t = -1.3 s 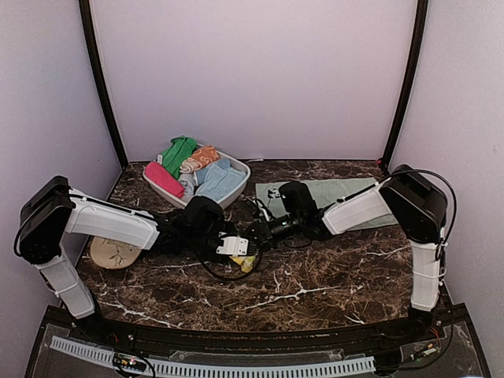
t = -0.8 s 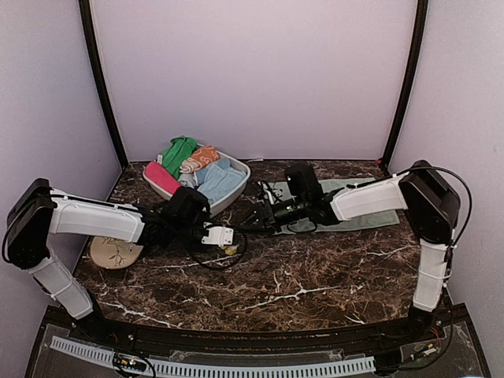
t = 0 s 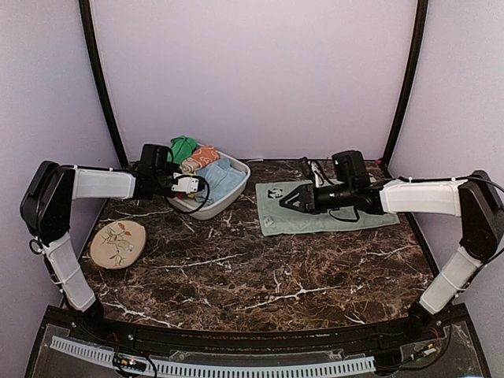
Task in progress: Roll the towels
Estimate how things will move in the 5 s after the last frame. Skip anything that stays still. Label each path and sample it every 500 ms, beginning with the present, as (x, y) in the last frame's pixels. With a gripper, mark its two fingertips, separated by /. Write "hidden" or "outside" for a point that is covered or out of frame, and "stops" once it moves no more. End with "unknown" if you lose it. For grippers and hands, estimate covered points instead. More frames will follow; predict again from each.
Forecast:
robot's left gripper: (180, 174)/(179, 179) (187, 187)/(185, 198) (191, 172)/(186, 200) (180, 183)/(175, 207) (187, 164)/(188, 182) (194, 187)/(194, 202) (151, 129)/(170, 154) (137, 206)/(162, 220) (132, 200)/(159, 208) (114, 196)/(141, 198) (111, 201)/(138, 202)
robot's right gripper: (280, 204)/(286, 206) (281, 207)/(288, 209) (282, 207)/(288, 209) (282, 207)/(288, 210) (282, 207)/(288, 210) (283, 209)/(289, 211) (315, 182)/(339, 181) (385, 197)/(415, 203) (392, 196)/(420, 203) (386, 194)/(413, 199) (385, 194)/(412, 199)

